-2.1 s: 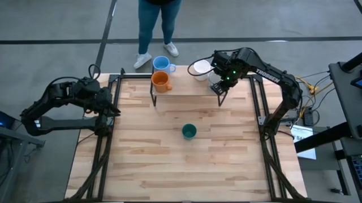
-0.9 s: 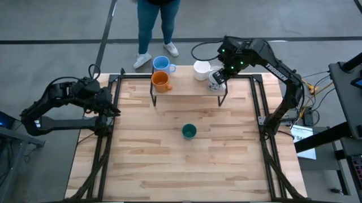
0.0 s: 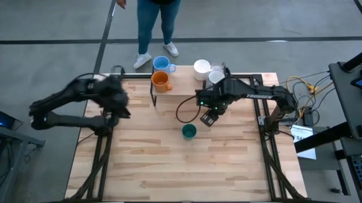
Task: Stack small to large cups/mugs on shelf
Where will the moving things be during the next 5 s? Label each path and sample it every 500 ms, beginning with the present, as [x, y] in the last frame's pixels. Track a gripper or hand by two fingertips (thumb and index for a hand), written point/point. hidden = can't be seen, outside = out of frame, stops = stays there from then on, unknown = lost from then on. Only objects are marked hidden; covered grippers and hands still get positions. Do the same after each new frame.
robot's left gripper: [132, 116]/[131, 118] [150, 115]/[149, 117] [166, 122]/[164, 124] [159, 104]/[157, 106] [124, 84]/[124, 87] [109, 90]/[108, 93] [114, 100]/[112, 104] [110, 99]/[107, 103] [92, 105]/[88, 109] [61, 95]/[57, 99] [55, 92]/[51, 97]
robot's right gripper: [212, 117]/[215, 114] [221, 98]/[225, 96] [239, 94]/[243, 93] [219, 100]/[222, 98] [215, 89]/[216, 83] [219, 72]/[221, 69] [210, 83]/[210, 80] [196, 92]/[195, 88] [225, 81]/[224, 76] [240, 73]/[238, 68] [245, 68]/[243, 64]

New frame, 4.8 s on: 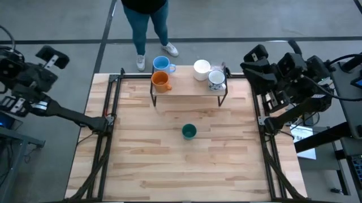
robot's left gripper: [53, 92]/[49, 97] [58, 92]/[54, 97] [57, 90]/[53, 95] [58, 91]/[55, 95] [61, 89]/[59, 94] [116, 85]/[116, 89] [113, 83]/[113, 87] [96, 71]/[95, 76] [91, 72]/[90, 77] stops
robot's right gripper: [244, 69]/[242, 64] [244, 63]/[242, 60] [232, 66]/[231, 62] [220, 67]/[220, 63] [219, 67]/[220, 63] [214, 73]/[215, 70] [214, 68]/[214, 65] [215, 64]/[213, 61] [202, 59]/[202, 57] [199, 59]/[200, 57] [199, 60]/[199, 58]

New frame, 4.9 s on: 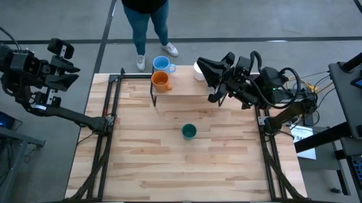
robot's left gripper: [89, 72]/[88, 76] [88, 72]/[87, 76] [88, 72]/[87, 76] [90, 72]/[89, 76] [90, 71]/[89, 75] [89, 71]/[88, 75] [87, 75]/[85, 79] [91, 78]/[90, 82] [95, 75]/[94, 79] [97, 85]/[95, 89] [120, 112]/[117, 116]
robot's right gripper: [199, 60]/[199, 58] [197, 65]/[197, 63] [193, 96]/[194, 94] [208, 121]/[209, 120] [215, 82]/[216, 82] [217, 86]/[218, 85] [183, 87]/[183, 87] [221, 69]/[212, 57] [200, 47]/[192, 39] [191, 50]/[184, 42] [192, 58]/[184, 49]

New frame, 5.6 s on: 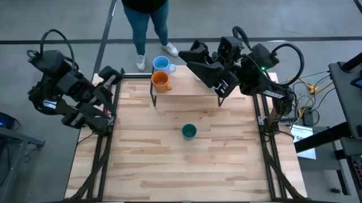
human hand: outside outside outside outside outside outside outside [118, 19]/[115, 25] [116, 23]/[113, 28] outside [148, 24]/[145, 29]
robot's left gripper: [99, 111]/[96, 114] [98, 92]/[95, 96] [101, 87]/[99, 92] [113, 82]/[112, 85] [120, 77]/[121, 81] [123, 81]/[123, 84] [120, 84]/[120, 87] [119, 93]/[119, 96] [115, 108]/[115, 110] [120, 115]/[120, 117] [124, 115]/[125, 117]
robot's right gripper: [190, 62]/[182, 53] [188, 63]/[181, 54] [179, 87]/[185, 80] [183, 110]/[188, 103] [190, 116]/[195, 109] [188, 125]/[193, 118] [188, 125]/[193, 119] [188, 126]/[193, 119] [189, 126]/[193, 119] [189, 129]/[193, 123] [189, 130]/[193, 124]

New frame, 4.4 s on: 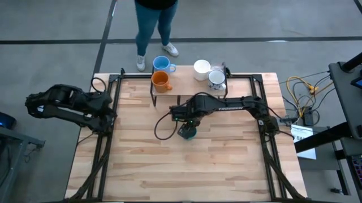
robot's right gripper: [188, 129]/[192, 122] [189, 130]/[193, 124] [194, 130]/[199, 124] [194, 130]/[197, 125] [194, 129]/[197, 124] [193, 130]/[196, 125] [195, 130]/[197, 126] [196, 130]/[198, 126] [197, 130]/[197, 130] [195, 129]/[195, 129] [192, 122]/[192, 122]

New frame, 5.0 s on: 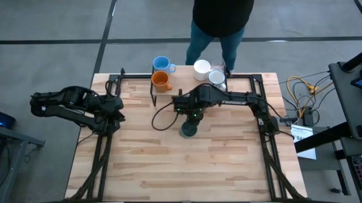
robot's right gripper: [192, 122]/[192, 122] [193, 123]/[193, 123] [202, 127]/[202, 127] [198, 125]/[198, 125] [199, 124]/[199, 124] [194, 125]/[194, 125] [195, 122]/[195, 122] [195, 121]/[195, 121] [197, 120]/[197, 120] [196, 121]/[198, 118] [180, 110]/[184, 106]

